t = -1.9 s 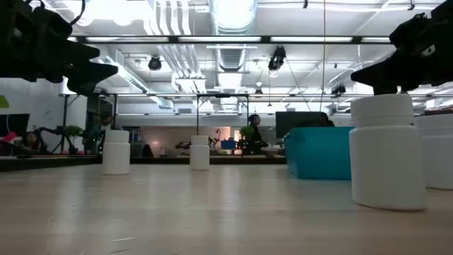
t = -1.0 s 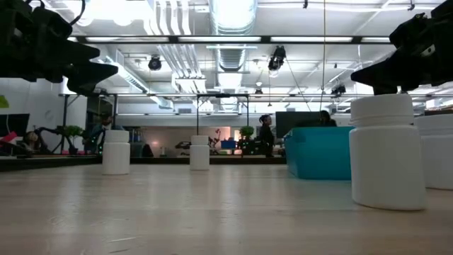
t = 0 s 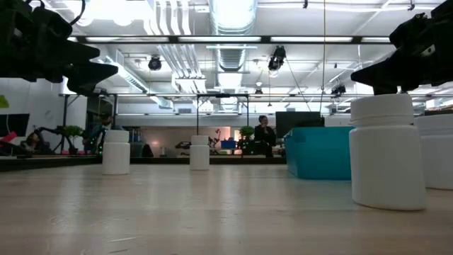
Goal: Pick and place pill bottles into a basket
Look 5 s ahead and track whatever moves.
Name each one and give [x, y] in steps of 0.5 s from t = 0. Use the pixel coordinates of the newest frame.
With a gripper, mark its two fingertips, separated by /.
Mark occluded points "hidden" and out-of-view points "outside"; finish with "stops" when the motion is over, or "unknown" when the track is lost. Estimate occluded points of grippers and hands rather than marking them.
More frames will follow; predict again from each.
robot's left gripper: [116, 74]/[100, 60] [116, 73]/[100, 60] [116, 74]/[100, 60] [116, 73]/[100, 60] [116, 73]/[100, 60] [117, 75]/[104, 63] [117, 75]/[104, 62] [118, 67]/[107, 43] [119, 77]/[107, 62] [120, 81]/[108, 68] [120, 81]/[108, 68]
robot's right gripper: [351, 78]/[351, 78] [351, 78]/[351, 78] [351, 78]/[351, 78] [351, 78]/[351, 78] [351, 78]/[351, 78] [351, 77]/[351, 77] [349, 65]/[349, 65] [348, 39]/[348, 39] [350, 30]/[350, 30] outside outside

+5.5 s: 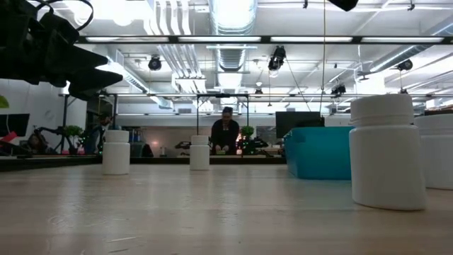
robot's right gripper: outside outside outside [369, 3]/[364, 13] [377, 6]/[367, 21] [409, 11]/[388, 39] [438, 52]/[406, 80] [449, 91]/[417, 110] [435, 125]/[413, 136] [435, 130]/[413, 140] [434, 130]/[412, 140]

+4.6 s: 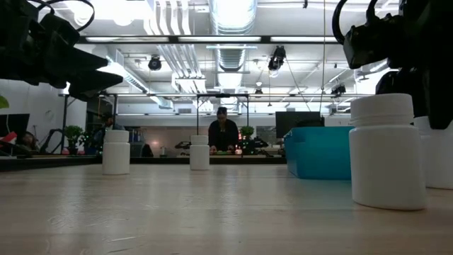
white pill bottle: [439, 152] [439, 152] [437, 152] [423, 147] [410, 114] [396, 64] [362, 79] [348, 107] [348, 123] [352, 140] hidden
robot's right gripper: [435, 130]/[413, 140] [434, 131]/[413, 140] outside/[432, 149] outside/[439, 151] [441, 119]/[427, 128] [426, 51]/[412, 63] [387, 77]/[378, 83] [371, 104]/[361, 107] [371, 118]/[360, 120] [379, 133]/[367, 134] [382, 132]/[366, 134]

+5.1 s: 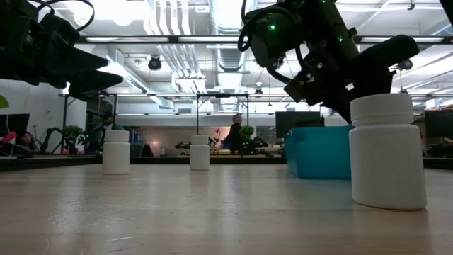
robot's right gripper: [382, 131]/[366, 133] [362, 86]/[352, 93] [348, 12]/[338, 35] outside/[415, 4] outside outside/[429, 59] outside/[436, 106] outside outside outside outside

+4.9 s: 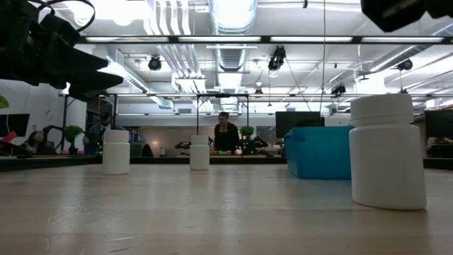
white pill bottle: hidden hidden hidden [399, 43] [366, 55] [342, 65] [325, 78] [318, 86] [318, 91] [323, 107] [326, 114]
robot's right gripper: outside outside outside [415, 25]/[390, 38] [372, 40]/[356, 49] [344, 50]/[334, 58] [323, 73]/[316, 78] [322, 75]/[316, 81] [320, 80]/[314, 85] [325, 95]/[318, 100] [323, 102]/[316, 105]

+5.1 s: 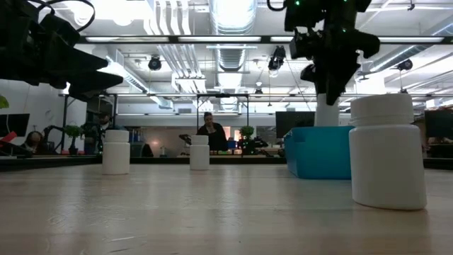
white pill bottle: [327, 115] [341, 133] [343, 143] [343, 145] hidden [338, 146] hidden hidden hidden hidden hidden
robot's right gripper: [328, 104]/[322, 107] [343, 124]/[335, 126] [341, 130]/[334, 131] [343, 132]/[336, 133] [347, 143]/[337, 143] [340, 133]/[330, 134] [342, 129]/[329, 130] [342, 96]/[325, 104] [364, 42]/[332, 60] [411, 28]/[351, 55] [418, 43]/[350, 66]

